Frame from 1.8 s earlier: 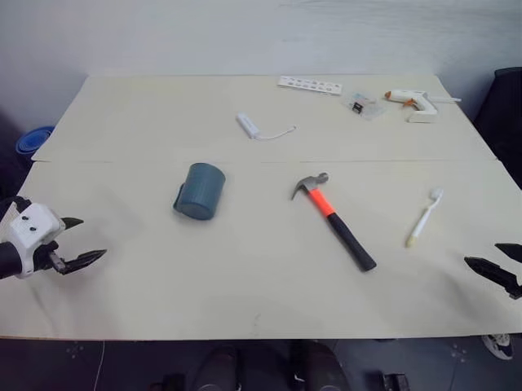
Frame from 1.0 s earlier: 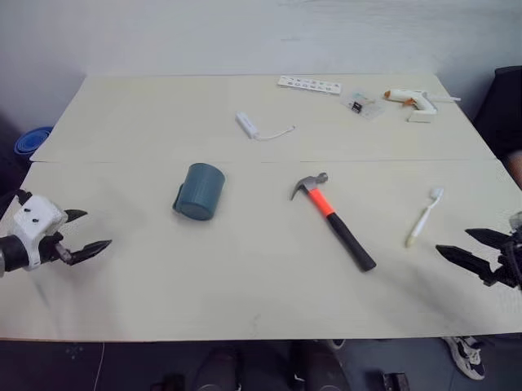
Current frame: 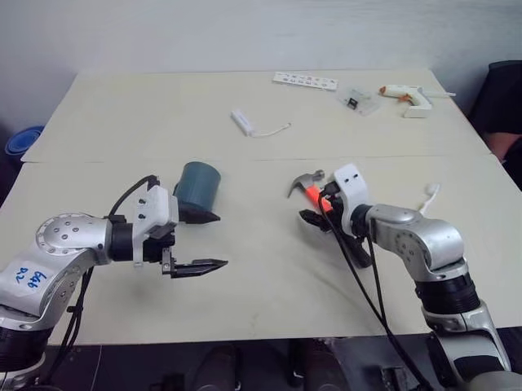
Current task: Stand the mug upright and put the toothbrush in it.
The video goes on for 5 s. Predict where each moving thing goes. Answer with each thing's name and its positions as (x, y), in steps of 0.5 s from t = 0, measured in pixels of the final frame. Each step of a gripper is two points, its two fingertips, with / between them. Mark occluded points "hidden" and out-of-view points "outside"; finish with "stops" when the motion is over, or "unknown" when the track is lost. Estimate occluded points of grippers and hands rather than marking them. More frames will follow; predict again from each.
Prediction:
blue mug: (200, 191) (200, 191) (200, 191) (200, 191) (200, 191) (200, 191) (199, 190) (198, 188) (217, 183) (242, 174) (267, 165)
orange and black hammer: (331, 218) (324, 213) (400, 220) (477, 227) (490, 244) (487, 261) stops
left gripper: (221, 219)/(228, 261) (225, 213)/(232, 257) (240, 206)/(248, 249) (256, 200)/(263, 242) (254, 193)/(262, 234) (233, 165)/(248, 206) (203, 175)/(216, 198) (173, 184)/(185, 191) (196, 181)/(199, 187) (222, 160)/(224, 166) (247, 139)/(249, 146)
right gripper: (299, 213)/(329, 202) (308, 205)/(323, 201) (387, 212)/(402, 207) (466, 218)/(480, 213) (474, 220)/(497, 219) (436, 183)/(481, 187) (378, 195)/(410, 180) (321, 206)/(339, 174) (314, 209)/(330, 174) (320, 209)/(338, 176) (326, 209)/(346, 177)

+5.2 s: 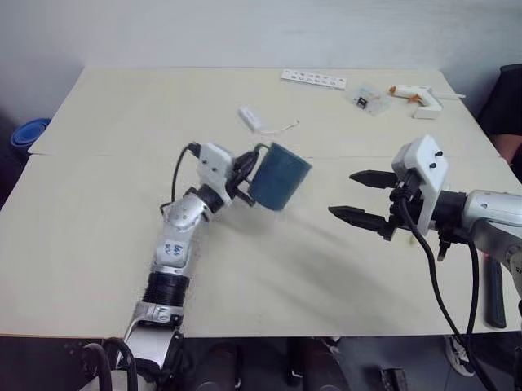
blue mug: (278, 176) (282, 193) (290, 187) (288, 186) (297, 189) (294, 195) (294, 192) (294, 171) (290, 189) (287, 200) (289, 200)
left gripper: (256, 150)/(259, 154) (255, 164)/(264, 172) (228, 155)/(252, 178) (243, 169)/(261, 187) (272, 188)/(277, 194) (279, 188)/(277, 196) (285, 181)/(283, 187) (275, 148)/(278, 153) (268, 167)/(272, 172) (234, 171)/(259, 192) (204, 166)/(213, 200)
right gripper: (328, 209)/(349, 177) (330, 214)/(350, 183) (329, 219)/(347, 187) (328, 218)/(347, 187) (330, 226)/(352, 195) (330, 226)/(352, 194) (329, 226)/(352, 193) (331, 227)/(352, 194) (330, 229)/(351, 195) (331, 229)/(352, 196) (369, 213)/(398, 191)

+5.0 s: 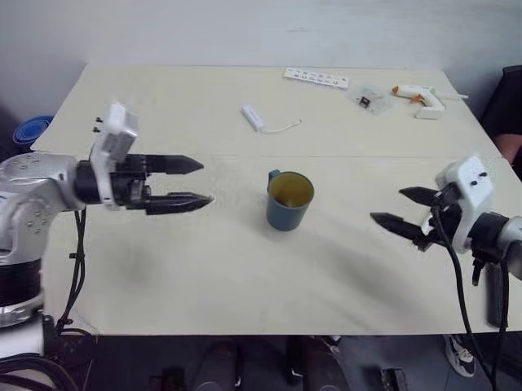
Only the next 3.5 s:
blue mug: (289, 200) (286, 200) (283, 200) (281, 200) (278, 200) stops
orange and black hammer: (487, 261) (487, 261) (487, 261) (487, 261) (484, 256) (481, 251) (481, 251) hidden
white toothbrush: (425, 217) (425, 215) (426, 213) (431, 213) (346, 177) (262, 140) (259, 163) (262, 166)
left gripper: (204, 166)/(213, 200) (213, 185)/(215, 223) (222, 189)/(224, 229) (230, 192)/(232, 234) (221, 185)/(226, 224) (212, 177)/(220, 214) (213, 172)/(221, 209) (211, 171)/(219, 208)
right gripper: (369, 213)/(398, 191) (398, 206)/(424, 193) (411, 207)/(428, 201) (426, 204)/(433, 204) (338, 167)/(347, 165) (250, 129)/(261, 126) (237, 141)/(253, 134) (302, 148)/(325, 123)

